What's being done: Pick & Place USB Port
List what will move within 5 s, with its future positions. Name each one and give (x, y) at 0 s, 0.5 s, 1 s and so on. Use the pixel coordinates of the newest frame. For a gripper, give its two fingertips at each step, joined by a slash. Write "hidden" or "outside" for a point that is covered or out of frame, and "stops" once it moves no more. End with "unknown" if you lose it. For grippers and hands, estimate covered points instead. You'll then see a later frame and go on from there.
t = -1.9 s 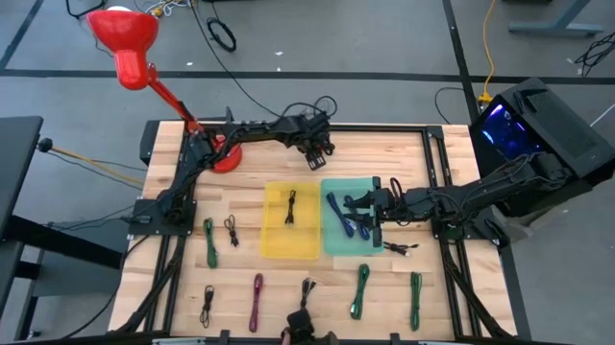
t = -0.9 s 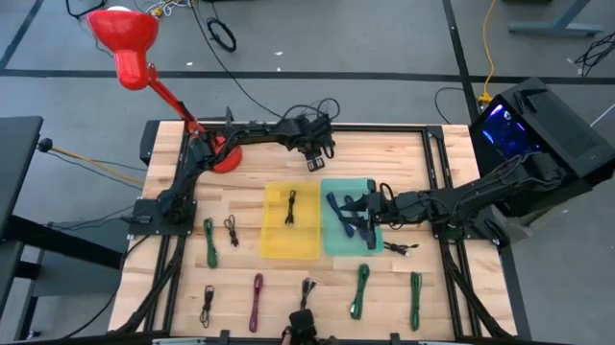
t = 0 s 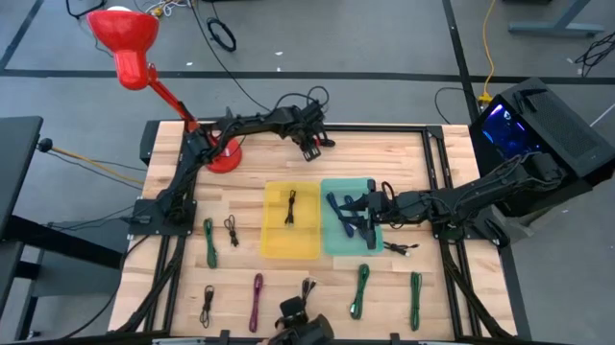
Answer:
robot's left gripper: (308, 139)/(311, 144) (304, 144)/(307, 149) (302, 149)/(302, 150) (309, 136)/(310, 137) (305, 133)/(305, 134) (299, 145)/(299, 145) (297, 150)/(298, 150) (308, 138)/(309, 139) (300, 146)/(300, 147) (271, 175)/(271, 176) (264, 192)/(264, 193)
robot's right gripper: (338, 218)/(339, 209) (338, 218)/(339, 209) (338, 218)/(339, 209) (338, 216)/(339, 207) (338, 216)/(339, 207) (338, 217)/(339, 208) (338, 217)/(339, 208) (339, 195)/(342, 187) (333, 170)/(336, 164) (321, 155)/(324, 151) (328, 149)/(332, 145)

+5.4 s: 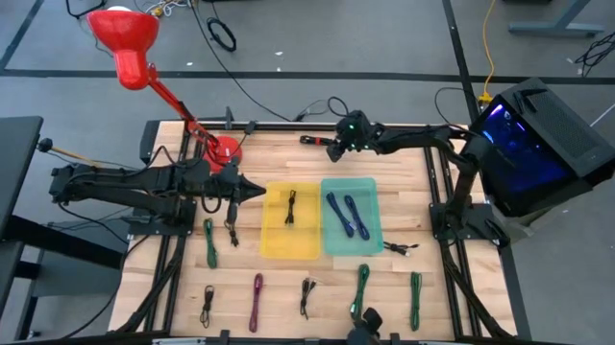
black cable with red strap: (317, 141) (317, 141) (316, 141) (316, 141) (316, 141) (316, 141) (316, 141) (318, 139) (316, 143) (292, 168) (284, 178)
robot's left gripper: (266, 191)/(266, 192) (266, 191)/(266, 192) (266, 191)/(266, 192) (266, 191)/(266, 192) (266, 190)/(266, 192) (266, 190)/(266, 192) (266, 190)/(266, 191) (266, 189)/(266, 190) (266, 185)/(266, 186) (269, 180)/(269, 181) (281, 178)/(281, 189)
robot's right gripper: (328, 145)/(336, 139) (328, 147)/(335, 140) (333, 147)/(333, 147) (335, 148)/(335, 148) (327, 145)/(332, 139) (325, 147)/(331, 140) (326, 146)/(332, 138) (329, 145)/(329, 145) (331, 145)/(331, 145) (313, 169)/(313, 169) (304, 184)/(304, 184)

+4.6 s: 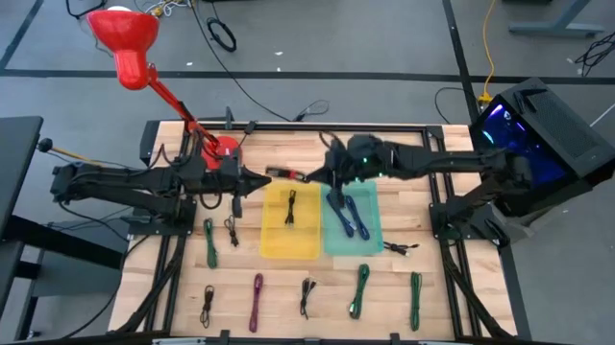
black cable with red strap: (286, 174) (284, 179) (280, 182) (280, 189) (282, 198) (285, 208) (286, 217) (280, 217) stops
robot's left gripper: (272, 180)/(272, 181) (283, 178)/(282, 191) (291, 174)/(290, 187) (291, 175)/(291, 178) (293, 195)/(294, 198) (296, 210)/(301, 217) (293, 189)/(300, 198) (266, 209)/(274, 217) (236, 221)/(246, 227) (227, 228)/(239, 230) (228, 230)/(241, 232)
robot's right gripper: (308, 178)/(308, 178) (304, 185)/(304, 185) (299, 189)/(299, 189) (301, 183)/(301, 181) (331, 152)/(333, 146) (337, 156)/(338, 150) (337, 157)/(338, 151) (340, 158)/(341, 152) stops

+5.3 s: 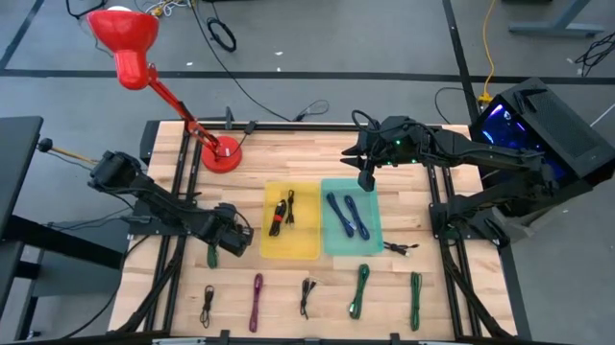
thin black USB cable: hidden hidden (268, 208) (287, 198) (299, 204) (307, 208) stops
green bundled cable: (209, 242) (209, 242) (209, 242) (209, 242) (209, 242) (209, 242) hidden hidden hidden hidden (220, 223)
robot's left gripper: (229, 230)/(237, 232) (234, 222)/(236, 223) (270, 210)/(272, 212) (288, 199)/(290, 200) (289, 195)/(295, 201) (278, 208)/(284, 214) (227, 235)/(234, 238) (199, 242)/(207, 243) (206, 241)/(215, 242) (209, 241)/(215, 241) (222, 227)/(223, 227)

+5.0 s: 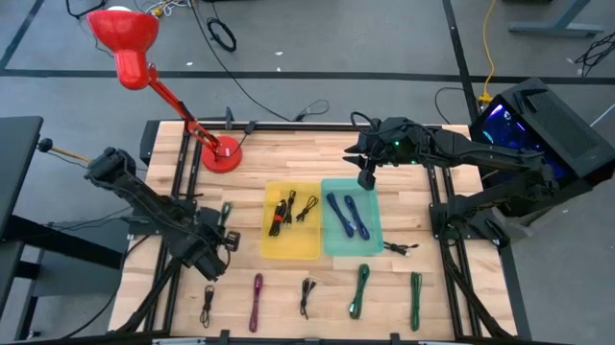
green bundled cable: (220, 223) (250, 192) (291, 183) (311, 178) (313, 173) (314, 172) (319, 174) (332, 180) (346, 186) (349, 195) (346, 206)
robot's left gripper: (222, 227)/(223, 227) (257, 190)/(258, 191) (308, 182)/(308, 184) (317, 176)/(318, 178) (317, 177)/(318, 179) (317, 179)/(318, 181) (317, 176)/(317, 178) (309, 167)/(314, 177) (292, 161)/(298, 171) stops
robot's right gripper: (344, 158)/(345, 152) (332, 170)/(331, 164) (319, 188)/(317, 180) (316, 181)/(315, 173) (315, 178)/(314, 170) (314, 168)/(313, 161) (306, 168)/(306, 166) (323, 156)/(323, 155) (346, 180)/(346, 179) (347, 206)/(347, 205) (355, 206)/(359, 199)

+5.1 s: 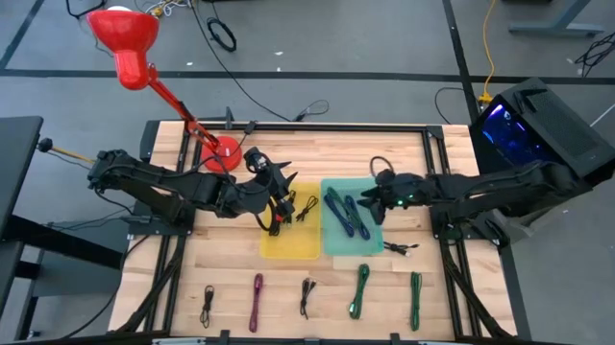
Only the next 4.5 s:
thin black USB cable: (401, 248) (401, 248) (401, 248) (401, 248) (401, 248) (400, 248) (400, 248) (403, 245) (403, 229) (387, 205)
robot's left gripper: (291, 162)/(297, 172) (290, 162)/(296, 172) (289, 163)/(295, 173) (290, 164)/(296, 174) (290, 164)/(296, 174) (290, 164)/(296, 174) (290, 164)/(296, 174) (290, 164)/(296, 174) (291, 166)/(296, 175) (301, 171)/(306, 181)
robot's right gripper: (357, 203)/(361, 196) (386, 229)/(389, 225) (396, 240)/(399, 236) (399, 246)/(401, 240) (396, 249)/(399, 243) (394, 253)/(396, 248) (395, 254)/(397, 248) (397, 251)/(397, 251) (408, 233)/(408, 233) (386, 202)/(386, 202)

